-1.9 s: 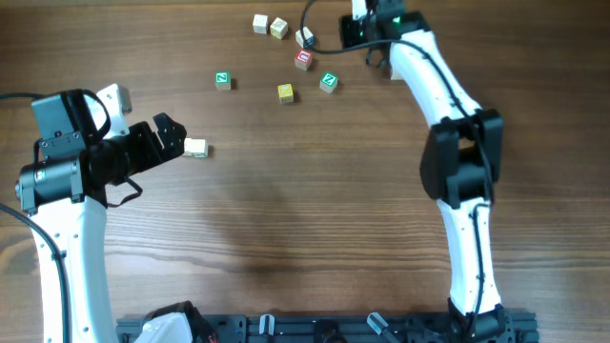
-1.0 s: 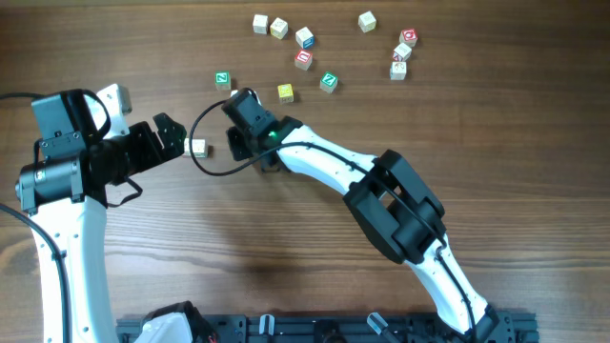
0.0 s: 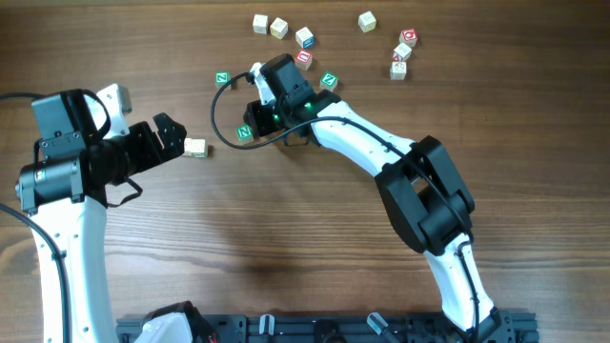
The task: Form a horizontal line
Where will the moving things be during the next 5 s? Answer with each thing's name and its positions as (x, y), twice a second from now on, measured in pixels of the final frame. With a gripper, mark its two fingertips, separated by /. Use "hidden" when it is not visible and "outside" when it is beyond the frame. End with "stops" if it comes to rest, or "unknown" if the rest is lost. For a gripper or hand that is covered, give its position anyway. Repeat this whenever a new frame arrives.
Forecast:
green letter N block: (245, 133) (244, 135) (239, 141) (239, 140) (237, 142) (238, 143) (239, 142) (238, 144) (236, 146) stops
robot's right gripper: (245, 118)/(255, 115) (239, 125)/(246, 121) (238, 129)/(240, 129) (255, 111)/(256, 111) (235, 134)/(237, 134) (230, 131)/(231, 131) (242, 119)/(243, 119) (237, 129)/(238, 129) (230, 135)/(231, 135) (262, 129)/(262, 129) (258, 146)/(259, 147)

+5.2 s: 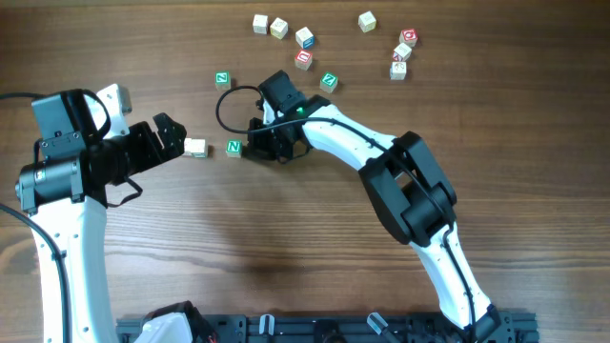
green letter N block: (234, 149) (230, 148) (226, 148) (224, 147) (222, 147) stops
robot's right gripper: (246, 154)/(246, 154) (241, 150)/(241, 150) (234, 152)/(234, 152) (232, 149)/(232, 149) (229, 148)/(229, 148) stops

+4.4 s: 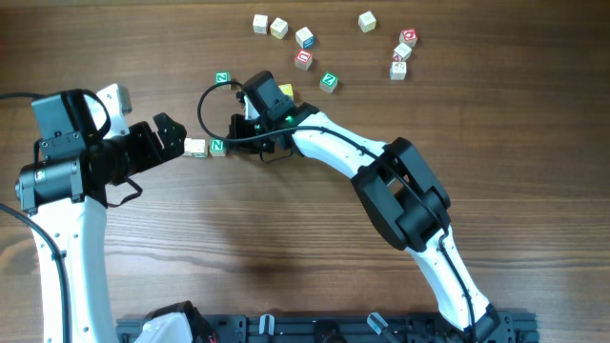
robot's left gripper: (140, 150)/(183, 132) (140, 150)/(183, 132) (140, 150)/(183, 132) (140, 150)/(183, 132) (140, 150)/(183, 132) (140, 150)/(183, 132) (140, 150)/(183, 132) (140, 150)/(183, 132) (140, 150)/(183, 132) (135, 152)/(179, 133) (128, 135)/(173, 117)
robot's right gripper: (224, 144)/(224, 145) (227, 144)/(228, 144) (228, 144)/(228, 144) (225, 145)/(225, 145) (222, 146)/(223, 146) (219, 147)/(219, 147) (222, 151)/(222, 151) (238, 138)/(238, 138) (234, 116)/(235, 117) (294, 105)/(295, 105) (348, 109)/(348, 109)

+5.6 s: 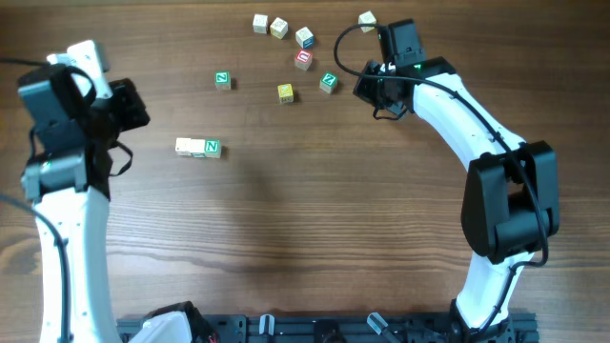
robot's left gripper: (134, 87)/(134, 87) (187, 109)/(187, 109) (186, 112)/(186, 112) (188, 127)/(188, 127) (189, 132)/(189, 132) (188, 124)/(188, 124) (193, 128)/(193, 128) stops

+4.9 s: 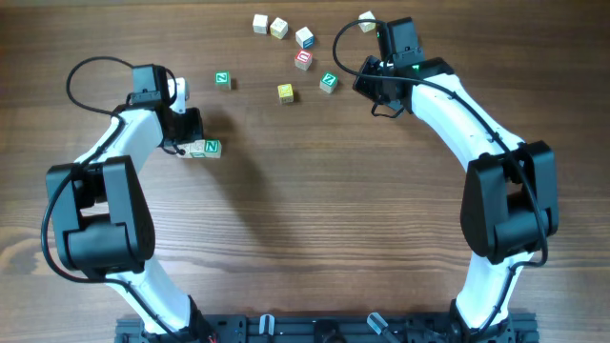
robot's left gripper: (193, 130)/(193, 130) (195, 116)/(195, 116) (232, 116)/(232, 116) (200, 103)/(200, 103) (181, 162)/(181, 162) (155, 167)/(215, 182) stops
robot's right gripper: (365, 84)/(366, 84) (365, 84)/(366, 84) (365, 84)/(366, 84) (372, 94)/(372, 94) (476, 85)/(477, 85) outside (597, 238)/outside (596, 240)/outside (590, 223)/(605, 261) (579, 180)/(569, 204) (515, 161)/(535, 176)

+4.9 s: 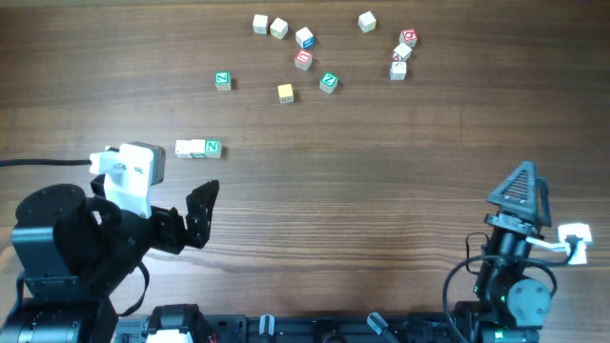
robot's left gripper: (155, 169)/(215, 183) (155, 169)/(215, 183) (155, 169)/(215, 183) (155, 169)/(215, 183) (155, 169)/(215, 183) (156, 179)/(216, 195) (176, 171)/(230, 186) (175, 177)/(227, 188) (166, 180)/(218, 184) stops
robot's right gripper: (527, 162)/(541, 176) (475, 165)/(512, 181) (457, 170)/(509, 176) stops

